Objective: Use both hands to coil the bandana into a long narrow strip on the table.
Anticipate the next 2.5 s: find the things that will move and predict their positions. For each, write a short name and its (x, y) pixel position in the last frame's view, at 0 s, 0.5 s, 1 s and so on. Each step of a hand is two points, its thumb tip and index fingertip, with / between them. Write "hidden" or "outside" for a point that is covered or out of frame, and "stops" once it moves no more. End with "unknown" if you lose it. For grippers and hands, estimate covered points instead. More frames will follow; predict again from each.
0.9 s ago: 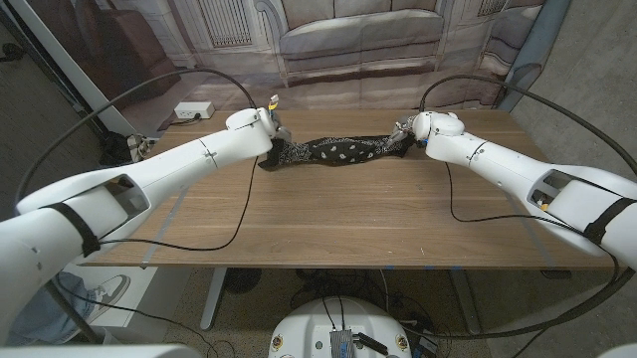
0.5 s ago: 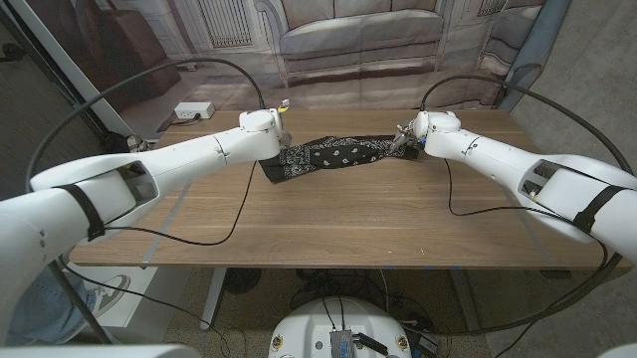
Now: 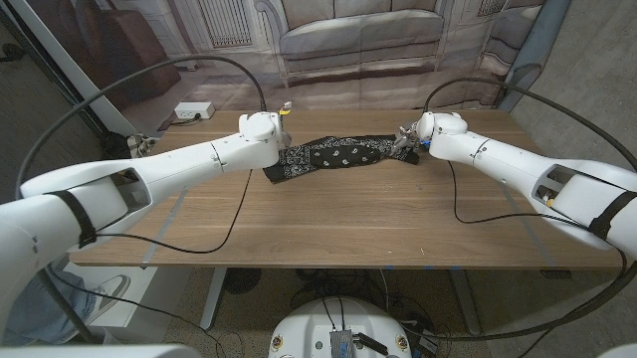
left robot hand: (289, 142)/(284, 147) (288, 142)/(284, 146) (293, 139)/(288, 141) (299, 129)/(291, 130) (297, 111)/(289, 115) (292, 92)/(288, 100)
right robot hand: (394, 146)/(390, 154) (394, 146)/(389, 155) (395, 144)/(394, 143) (401, 134)/(398, 130) (412, 113)/(407, 115) (421, 102)/(416, 107)

